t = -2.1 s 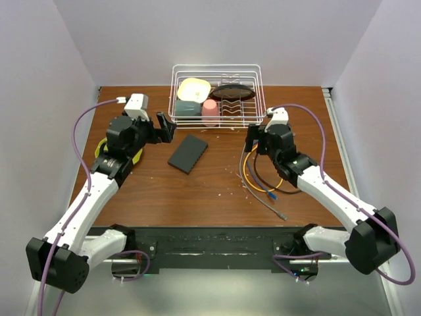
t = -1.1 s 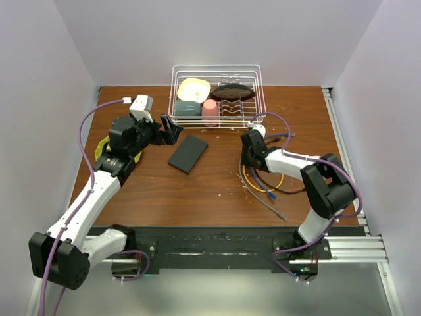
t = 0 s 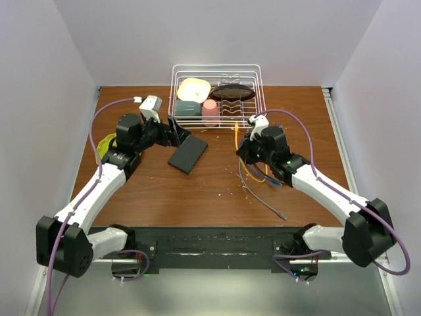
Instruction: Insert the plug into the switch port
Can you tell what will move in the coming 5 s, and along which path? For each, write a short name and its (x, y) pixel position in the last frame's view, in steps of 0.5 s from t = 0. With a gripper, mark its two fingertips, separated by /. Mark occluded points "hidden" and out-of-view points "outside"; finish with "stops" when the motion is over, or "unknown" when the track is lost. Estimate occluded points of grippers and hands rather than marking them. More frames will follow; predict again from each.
yellow network cable: (252, 163) (243, 167) (233, 170) (224, 174) (219, 170) (216, 167) (215, 172) (215, 179) (216, 176) (218, 175) (225, 175)
blue network cable: (259, 157) (256, 158) (253, 158) (249, 159) (243, 155) (240, 152) (240, 147) stops
black network cable: (272, 167) (268, 169) (264, 170) (259, 171) (254, 171) (250, 170) (244, 173) (240, 181) (241, 179) (243, 179) (250, 179)
robot's left gripper: (172, 127)/(189, 131) (189, 130)/(201, 133) (200, 135)/(208, 138) (208, 134)/(208, 134) (202, 128)/(203, 128) (202, 128)/(202, 129) (200, 134)/(200, 135) (199, 136)/(199, 136) (201, 132)/(201, 133) (201, 132)/(201, 132) (198, 123)/(201, 138)
robot's right gripper: (237, 153)/(237, 153) (219, 169)/(219, 169) (216, 168)/(216, 168) (216, 170)/(218, 167) (203, 179)/(213, 164) (207, 160)/(226, 153) (247, 134)/(270, 137) (220, 146)/(241, 136) (201, 147)/(215, 131) (194, 150)/(197, 145) (199, 146)/(199, 146)

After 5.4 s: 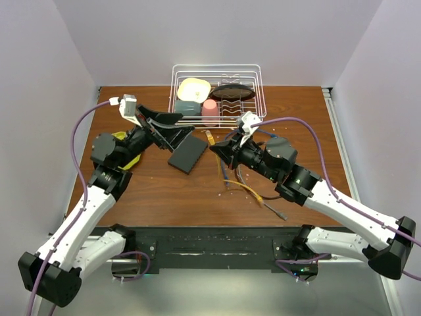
yellow network cable: (231, 174) (235, 171) (241, 175) (242, 182) (236, 190) (230, 199) (227, 202) (223, 209) (222, 198) (226, 185) (220, 193)
robot's left gripper: (182, 115)/(193, 125) (191, 119)/(202, 124) (208, 125)/(218, 127) (217, 127)/(217, 127) (205, 123)/(206, 123) (208, 142)/(208, 143) (207, 147)/(207, 148) (208, 146)/(208, 148) (208, 132)/(214, 155) (183, 119)/(204, 125) (168, 134)/(187, 134)
robot's right gripper: (211, 146)/(211, 145) (217, 139)/(217, 139) (212, 145)/(212, 145) (214, 144)/(214, 144) (209, 146)/(232, 132) (201, 158)/(208, 140) (199, 162)/(201, 154) (201, 162)/(201, 160) (205, 150)/(205, 149) (228, 142)/(229, 142) (222, 152)/(223, 151)

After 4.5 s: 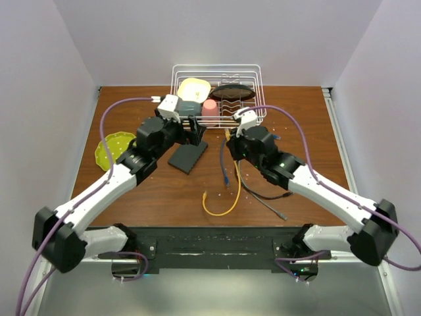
yellow network cable: (226, 185) (220, 193) (209, 205) (210, 205) (208, 204) (204, 204) (201, 210) stops
black network switch: (188, 153) (188, 153) (188, 153) (188, 153) (188, 153) (189, 154) (191, 161) stops
robot's left gripper: (183, 121)/(204, 126) (169, 135)/(188, 135) (170, 138)/(188, 138) (175, 147)/(191, 147) (178, 148)/(193, 148) (179, 146)/(193, 146) (181, 150)/(194, 150) (179, 153)/(191, 152) (176, 156)/(186, 154) (176, 156)/(183, 155) (176, 156)/(183, 155)
robot's right gripper: (228, 143)/(229, 143) (221, 153)/(222, 152) (204, 170)/(204, 169) (206, 175)/(206, 174) (204, 175)/(204, 174) (201, 173)/(202, 173) (198, 180)/(198, 180) (202, 185)/(202, 184) (199, 187)/(200, 187) (200, 189)/(201, 188) (197, 187)/(197, 187)

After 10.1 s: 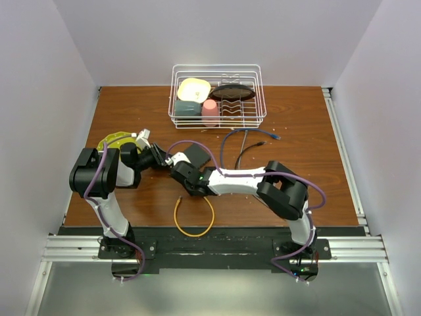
blue network cable: (239, 146) (239, 146) (239, 146) (239, 146) (239, 146) (239, 146) (239, 146) (239, 146) (234, 145) (227, 137) (221, 141)
robot's left gripper: (175, 158)/(176, 158) (175, 156)/(177, 156) (178, 155)/(180, 154) (179, 154)/(181, 153) (174, 155)/(179, 154) (165, 156)/(177, 153) (160, 147)/(174, 145) (171, 143)/(185, 144) (171, 144)/(185, 145) (190, 144)/(201, 151) (203, 150)/(211, 167)
robot's right gripper: (194, 185)/(194, 185) (193, 183)/(194, 182) (194, 181)/(194, 180) (194, 179)/(194, 179) (193, 180)/(195, 179) (192, 188)/(205, 178) (200, 175)/(218, 165) (218, 176)/(230, 171) (225, 179)/(225, 178) (220, 169)/(220, 169) (219, 169)/(220, 169)

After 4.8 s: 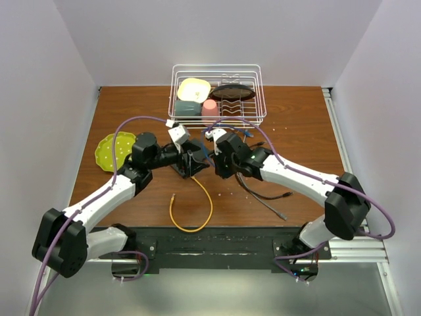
blue network cable: (222, 140) (221, 145) (229, 151) (229, 153) (226, 154) (227, 157) (227, 161) (225, 165) (221, 172) (219, 177) (219, 178)
robot's left gripper: (200, 148)/(209, 164) (211, 158)/(217, 174) (219, 167)/(220, 170) (221, 164)/(224, 174) (218, 162)/(224, 177) (229, 176)/(229, 176) (227, 169)/(227, 169) (216, 166)/(216, 166) (214, 171)/(214, 171) stops
robot's right gripper: (218, 171)/(219, 171) (217, 169)/(218, 169) (222, 172)/(223, 172) (222, 174)/(222, 174) (221, 177)/(221, 177) (222, 176)/(225, 172) (221, 159)/(237, 142) (217, 170)/(230, 151) (210, 176)/(216, 157) (207, 171)/(211, 158) (207, 169)/(210, 159)

